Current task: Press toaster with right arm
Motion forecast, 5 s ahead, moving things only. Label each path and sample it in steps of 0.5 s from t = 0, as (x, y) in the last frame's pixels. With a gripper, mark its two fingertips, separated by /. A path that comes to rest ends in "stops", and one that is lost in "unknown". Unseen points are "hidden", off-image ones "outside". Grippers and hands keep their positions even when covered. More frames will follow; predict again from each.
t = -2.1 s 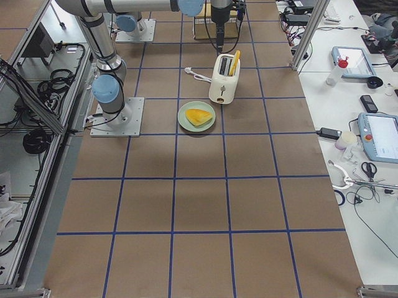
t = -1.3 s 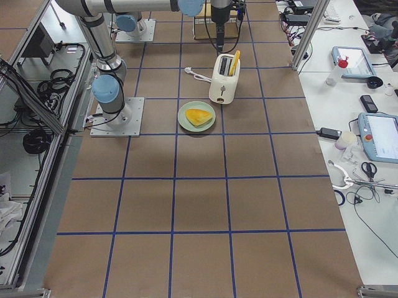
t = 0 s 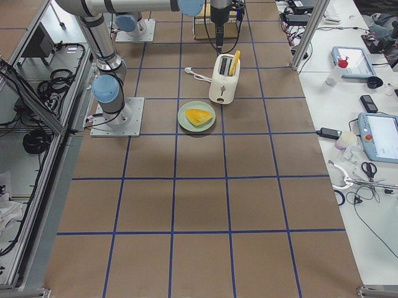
robot's right gripper: (219, 40)/(219, 52) (219, 40)/(219, 52) (219, 40)/(219, 52) (224, 47)/(225, 61) (229, 65)/(229, 81) (230, 72)/(231, 82) (229, 86)/(229, 86) (226, 85)/(226, 85) stops

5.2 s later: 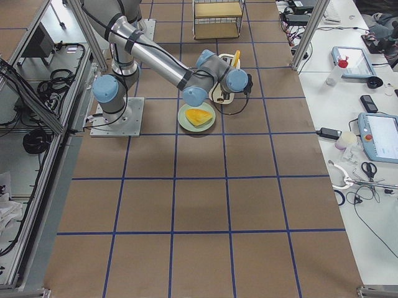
yellow bread slice: (234, 64) (234, 65) (233, 67) (232, 68) (231, 70) (229, 70) (231, 67) (232, 65) stops
robot's right gripper: (224, 87)/(224, 87) (224, 88)/(224, 88) (223, 90)/(223, 91) (223, 93)/(223, 93) (223, 95)/(223, 95) (222, 96)/(222, 96) (223, 94)/(223, 94) (225, 89)/(225, 89) (221, 79)/(221, 80) (218, 64)/(217, 75) (220, 40)/(217, 54)

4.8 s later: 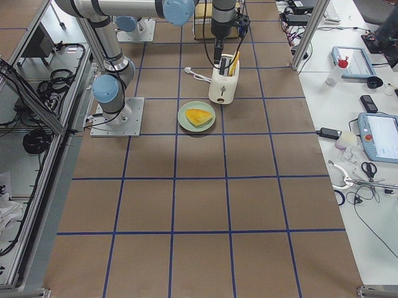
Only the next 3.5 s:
robot's right gripper: (219, 47)/(217, 62) (222, 32)/(220, 46) (223, 32)/(222, 45) (222, 35)/(221, 47) (221, 34)/(221, 47) (220, 35)/(220, 48) stops

